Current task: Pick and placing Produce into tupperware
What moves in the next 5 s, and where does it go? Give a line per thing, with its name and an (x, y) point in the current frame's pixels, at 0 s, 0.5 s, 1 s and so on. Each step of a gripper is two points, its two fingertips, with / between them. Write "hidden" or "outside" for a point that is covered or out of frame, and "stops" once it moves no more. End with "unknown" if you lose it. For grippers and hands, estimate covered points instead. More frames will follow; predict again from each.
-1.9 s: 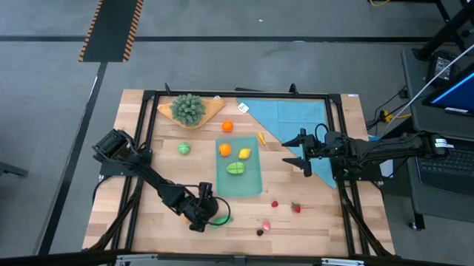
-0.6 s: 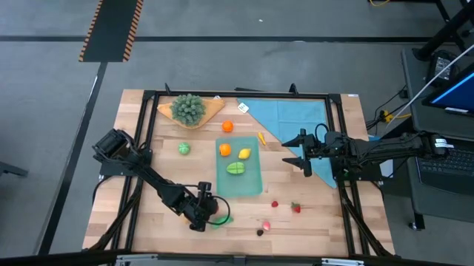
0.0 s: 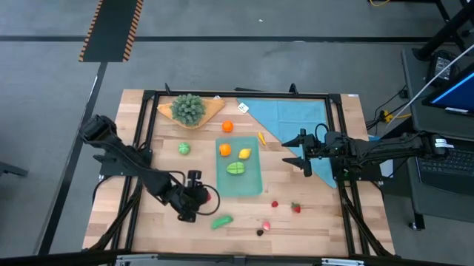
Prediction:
red toy tomato: (205, 197) (197, 185) (198, 175) (200, 166) (203, 151) (208, 151) (220, 146) (227, 146) (223, 149) (222, 150) (225, 154)
robot's left gripper: (207, 192)/(206, 200) (200, 180)/(199, 189) (201, 171)/(198, 179) (204, 162)/(202, 171) (206, 147)/(205, 156) (211, 148)/(211, 156) (225, 139)/(225, 147) (230, 143)/(229, 151) (225, 147)/(224, 155) (224, 147)/(223, 155) (226, 152)/(225, 160)

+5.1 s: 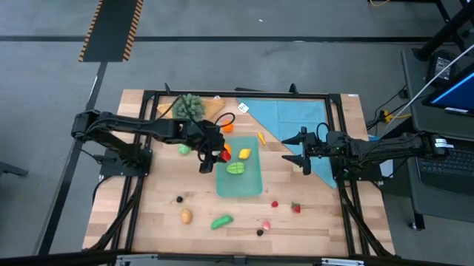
red toy tomato: (225, 155) (230, 167) (235, 174) (238, 176) stops
robot's left gripper: (227, 153)/(226, 161) (233, 164)/(231, 171) (237, 172)/(235, 179) (240, 173)/(237, 181) (239, 172)/(236, 181) (232, 160)/(229, 170) (216, 162)/(214, 173) (207, 152)/(206, 163) (201, 156)/(198, 167) stops
robot's right gripper: (282, 156)/(282, 143) (282, 157)/(282, 144) (282, 157)/(282, 144) (282, 157)/(282, 144) (282, 157)/(282, 144) (282, 158)/(282, 145) (280, 158)/(282, 146) (277, 152)/(279, 138) (275, 148)/(280, 136) (271, 150)/(277, 139) (266, 150)/(272, 139)

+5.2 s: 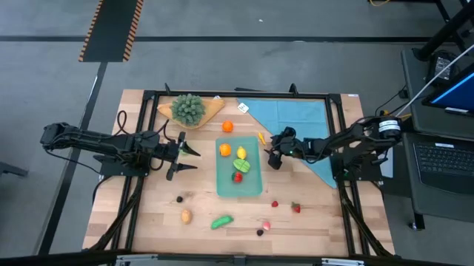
slender yellow toy vegetable: (261, 138) (261, 138) (261, 138) (261, 139) (264, 136) (267, 132) (275, 127) (278, 132) (276, 146) (275, 159) (270, 161)
robot's right gripper: (264, 151)/(270, 139) (258, 147)/(265, 136) (259, 146)/(264, 136) (261, 144)/(263, 139) (265, 141)/(266, 141) (268, 137)/(268, 137) (277, 128)/(277, 128) (280, 135)/(280, 135) (276, 146)/(276, 146) (277, 164)/(277, 164) (274, 163)/(274, 163)

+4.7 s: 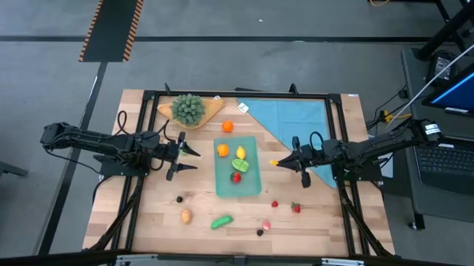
red toy tomato: (236, 177) (236, 177) (236, 177) (236, 177) (236, 177) (236, 177) (236, 177) (238, 179) (244, 181) hidden (244, 181)
slender yellow toy vegetable: (276, 163) (267, 160) (247, 156) (240, 156) (240, 156) (237, 163) (234, 169) (231, 173) (230, 175) (231, 183) (231, 183)
robot's right gripper: (277, 164)/(277, 164) (266, 160)/(266, 160) (246, 157)/(246, 157) (244, 156)/(244, 156) (246, 156)/(246, 156) (244, 163)/(244, 163) (236, 171)/(236, 171) (233, 175)/(233, 175) (233, 176)/(232, 173) (228, 173)/(228, 168) (230, 167)/(229, 162)

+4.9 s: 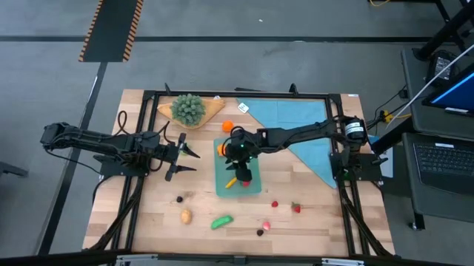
robot's right gripper: (227, 169)/(227, 164) (244, 164)/(243, 158) (266, 161)/(264, 155) (282, 171)/(280, 165) (286, 187)/(284, 181) (274, 204)/(272, 197) (273, 207)/(271, 201) (276, 206)/(274, 200) (278, 209)/(274, 196) stops

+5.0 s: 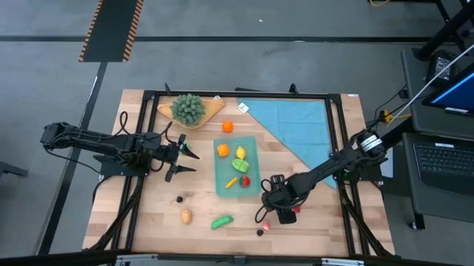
small red raspberry: hidden hidden hidden hidden hidden (270, 180) (277, 168) (279, 159) (276, 156) (272, 153) (260, 153)
robot's right gripper: (278, 210)/(275, 197) (276, 210)/(274, 198) (275, 207)/(274, 201) (275, 206)/(274, 202) (274, 205)/(273, 201) (269, 189)/(268, 185) (276, 172)/(276, 167) (280, 165)/(279, 160) (280, 160)/(279, 155) (272, 156)/(272, 152) (258, 157)/(258, 152)

